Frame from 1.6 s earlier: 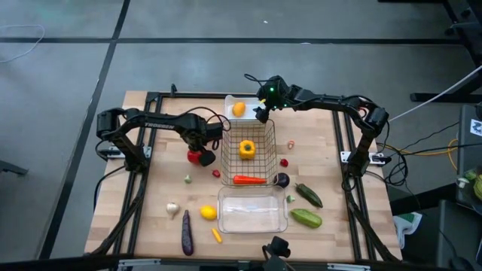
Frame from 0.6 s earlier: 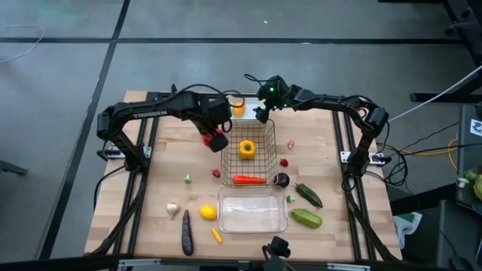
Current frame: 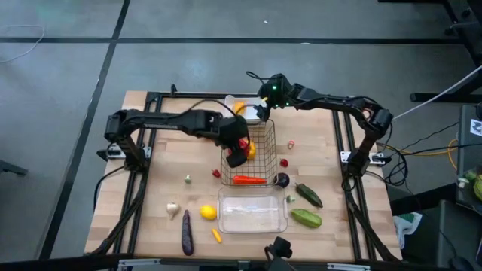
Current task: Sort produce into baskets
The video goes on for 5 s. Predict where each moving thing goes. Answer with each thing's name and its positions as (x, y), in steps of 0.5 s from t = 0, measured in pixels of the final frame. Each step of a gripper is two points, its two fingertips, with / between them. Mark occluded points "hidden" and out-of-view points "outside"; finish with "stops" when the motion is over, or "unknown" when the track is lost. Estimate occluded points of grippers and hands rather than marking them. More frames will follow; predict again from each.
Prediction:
red bell pepper: (239, 146) (240, 153) (241, 160) (242, 161) stops
robot's left gripper: (238, 141)/(244, 155) (241, 151)/(247, 166) (242, 155)/(247, 170) stops
robot's right gripper: (255, 107)/(261, 96) (263, 96)/(270, 84) (277, 94)/(284, 81) (279, 95)/(287, 82) (281, 121)/(281, 107) (282, 150)/(279, 136) (282, 158)/(283, 145) (289, 159)/(291, 146) stops

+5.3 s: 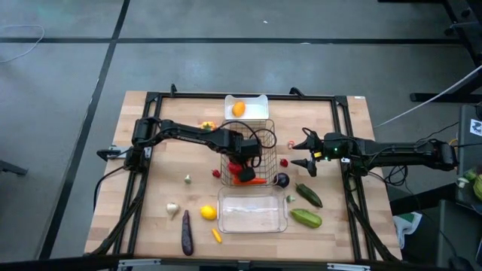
robot's left gripper: (243, 157)/(249, 173) (244, 157)/(251, 173) (248, 152)/(254, 170) (235, 123)/(242, 140) (204, 98)/(217, 111) (198, 105)/(210, 117) (201, 117)/(213, 128) (204, 122)/(215, 132) stops

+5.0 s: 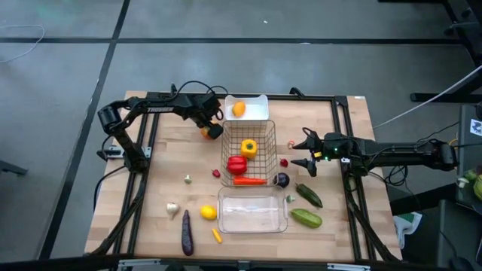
orange-red tomato: (209, 130) (209, 123) (212, 111) (233, 96) (235, 105) (236, 110) (236, 111) (235, 111) (236, 114) stops
robot's left gripper: (207, 124)/(217, 133) (207, 118)/(217, 127) (209, 106)/(220, 114) (228, 93)/(238, 100) (232, 104)/(242, 112) (230, 107)/(241, 114) (230, 107)/(241, 114) (231, 107)/(241, 117) (231, 106)/(242, 117) (234, 100)/(244, 111) (231, 111)/(238, 123)
robot's right gripper: (291, 161)/(293, 148) (291, 161)/(293, 148) (291, 150)/(296, 138) (290, 142)/(296, 131) stops

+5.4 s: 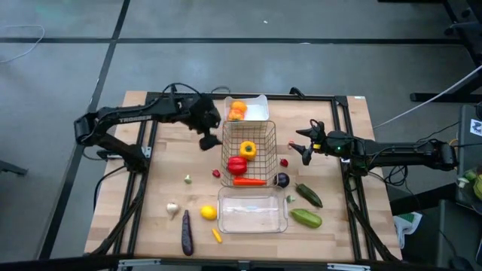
red strawberry: (216, 173) (216, 173) (216, 173) (216, 173) (216, 173) (216, 173) (215, 173) (213, 167) (216, 173) (223, 192) (227, 200)
robot's left gripper: (219, 129)/(222, 144) (212, 151)/(213, 167) (216, 160)/(216, 178) (218, 163)/(217, 181) (217, 166)/(218, 182) (217, 170)/(218, 179) (217, 171)/(217, 177) (213, 165)/(214, 172) (219, 168)/(219, 175) (227, 194)/(225, 202) (229, 196)/(227, 204)

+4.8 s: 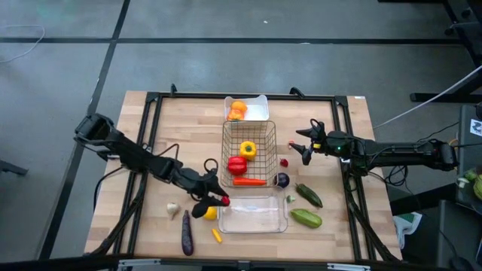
red strawberry: (225, 200) (230, 199) (234, 198) stops
small pink-red mushroom: (291, 145) (291, 145) (291, 145) (291, 145) (291, 145) (291, 145) (291, 145) (290, 144) (286, 142) (280, 138) (275, 134)
robot's left gripper: (228, 198)/(227, 205) (230, 194)/(228, 203) (230, 193)/(228, 204) (231, 190)/(229, 202) stops
robot's right gripper: (290, 143)/(296, 132) (290, 143)/(296, 132) (292, 133)/(301, 123) (294, 134)/(303, 127) (290, 139)/(300, 132) (288, 142)/(298, 135) (289, 145)/(297, 139) (290, 144)/(294, 140) (287, 146)/(289, 145) (274, 144)/(276, 142) (278, 133)/(280, 131)

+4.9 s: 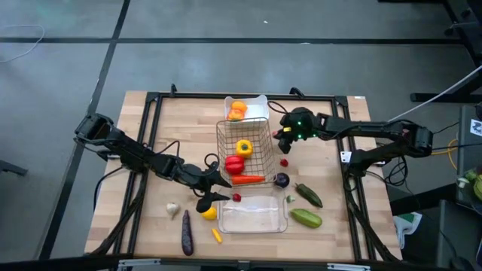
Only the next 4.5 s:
small pink-red mushroom: (275, 135) (276, 140) (273, 180) (273, 204) (271, 212) (270, 220) stops
robot's left gripper: (232, 188)/(230, 199) (232, 187)/(230, 198) (232, 186)/(230, 197) (232, 186)/(230, 197) (232, 185)/(230, 197) (226, 182)/(223, 194) (195, 174)/(195, 184) (186, 173)/(187, 183) stops
robot's right gripper: (274, 136)/(276, 134) (273, 140)/(274, 137) (274, 184)/(274, 181) (273, 207)/(271, 203) stops

